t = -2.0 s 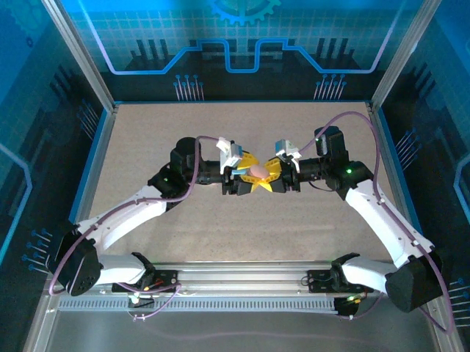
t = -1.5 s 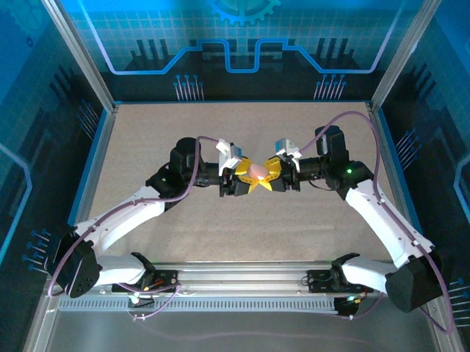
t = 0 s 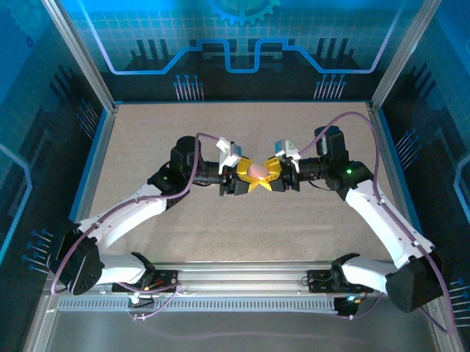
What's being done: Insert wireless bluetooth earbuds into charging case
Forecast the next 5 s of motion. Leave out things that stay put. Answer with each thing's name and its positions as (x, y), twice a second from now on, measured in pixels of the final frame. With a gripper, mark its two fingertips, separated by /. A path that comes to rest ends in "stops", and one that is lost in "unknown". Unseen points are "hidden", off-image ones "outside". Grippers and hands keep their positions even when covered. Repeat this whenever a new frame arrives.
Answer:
robot's right gripper: (260, 177)/(261, 168) (260, 177)/(261, 167) (261, 172)/(264, 159) (264, 163)/(268, 151) (264, 162)/(267, 153) (263, 161)/(263, 158) (264, 160)/(264, 158) (260, 161)/(261, 159) stops

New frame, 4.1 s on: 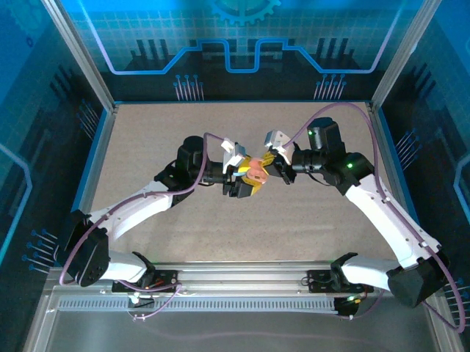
pink earbud charging case: (257, 170) (257, 170) (256, 169) (256, 169) (256, 169) (256, 169) (256, 168) (256, 168) (256, 167) (250, 163) (238, 153)
robot's left gripper: (258, 165)/(262, 183) (259, 170)/(261, 181) (259, 168)/(261, 182) (259, 171)/(261, 181) (260, 169)/(261, 180) (260, 168)/(262, 181) (260, 169)/(261, 181) (260, 168)/(262, 180) (260, 169)/(261, 179) (253, 164)/(256, 173) (241, 152)/(245, 161)
robot's right gripper: (260, 160)/(261, 158) (260, 158)/(261, 156) (260, 158)/(261, 156) (260, 157)/(261, 155) (260, 157)/(261, 155) (260, 158)/(261, 156) (260, 157)/(260, 155) (259, 157)/(260, 155) (259, 157)/(261, 154) (270, 146)/(279, 136) (277, 148)/(282, 150)

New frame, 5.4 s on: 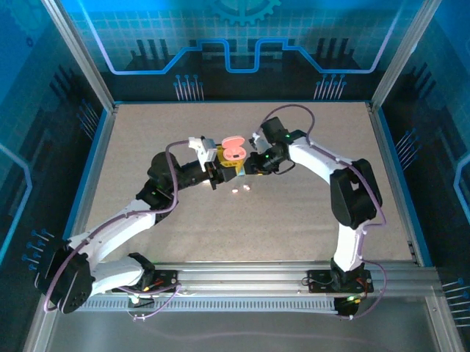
robot's right gripper: (245, 170)/(251, 171) (230, 178)/(237, 177) (223, 183)/(231, 182) (227, 187)/(234, 186) (230, 190)/(235, 189) (229, 188)/(234, 186) (228, 190)/(233, 188) (230, 192)/(236, 189) (228, 189)/(234, 185) (230, 192)/(236, 188) (231, 192)/(236, 189)

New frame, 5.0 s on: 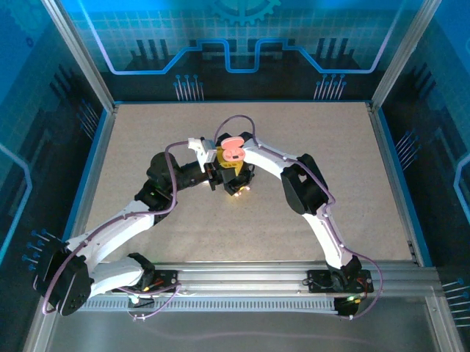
pink earbud charging case: (233, 150) (233, 150) (233, 150) (229, 147) (232, 148) (237, 151) (241, 155) (245, 158) stops
pink wireless earbud: (236, 194) (238, 195) (239, 196) (258, 172) (266, 158) (264, 157) (259, 158) (254, 159) (253, 160) stops
robot's left gripper: (236, 149)/(241, 159) (236, 149)/(241, 159) (236, 149)/(241, 159) (230, 146)/(236, 155) (235, 148)/(240, 156) (245, 157)/(250, 166) stops
robot's right gripper: (231, 192)/(236, 189) (232, 193)/(237, 190) (234, 194)/(237, 193) (255, 163)/(257, 164) (266, 149)/(266, 150) (265, 145)/(265, 147) (255, 152)/(256, 153) (252, 151)/(253, 152) (250, 151)/(252, 152) stops

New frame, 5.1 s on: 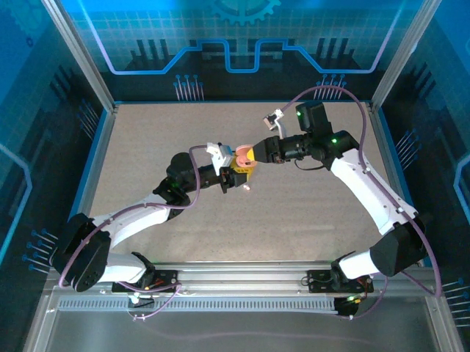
pink earbud charging case: (246, 157) (246, 157) (246, 157) (243, 153) (239, 152) (236, 151) stops
pink wireless earbud: (250, 161) (250, 161) (250, 161) (248, 158) (244, 156) (241, 155) stops
pink wireless earbud: (247, 188) (247, 188) (247, 188) (247, 188) (247, 188) (247, 188) (247, 188) (245, 192) (242, 200) (243, 203) (243, 204)
robot's left gripper: (249, 157)/(253, 166) (249, 157)/(253, 166) (249, 156)/(253, 166) (245, 153)/(250, 162) (239, 150)/(245, 159) (235, 149)/(242, 158) stops
robot's right gripper: (248, 153)/(251, 153) (248, 152)/(252, 153) (249, 151)/(255, 152) (274, 137)/(280, 138) (264, 167)/(270, 170) (244, 175)/(252, 175) (240, 181)/(248, 180) (235, 186)/(241, 185) (237, 197)/(243, 195) (238, 195)/(244, 194) (231, 196)/(237, 194)

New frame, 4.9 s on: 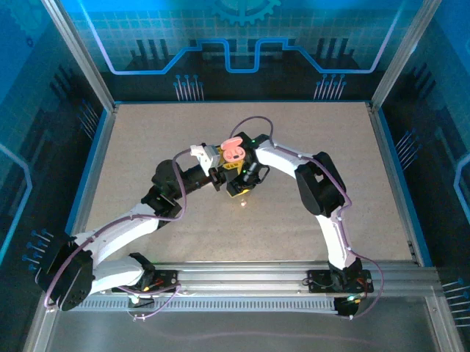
robot's right gripper: (231, 194)/(237, 192) (236, 202)/(242, 200) (242, 207)/(248, 205) stops

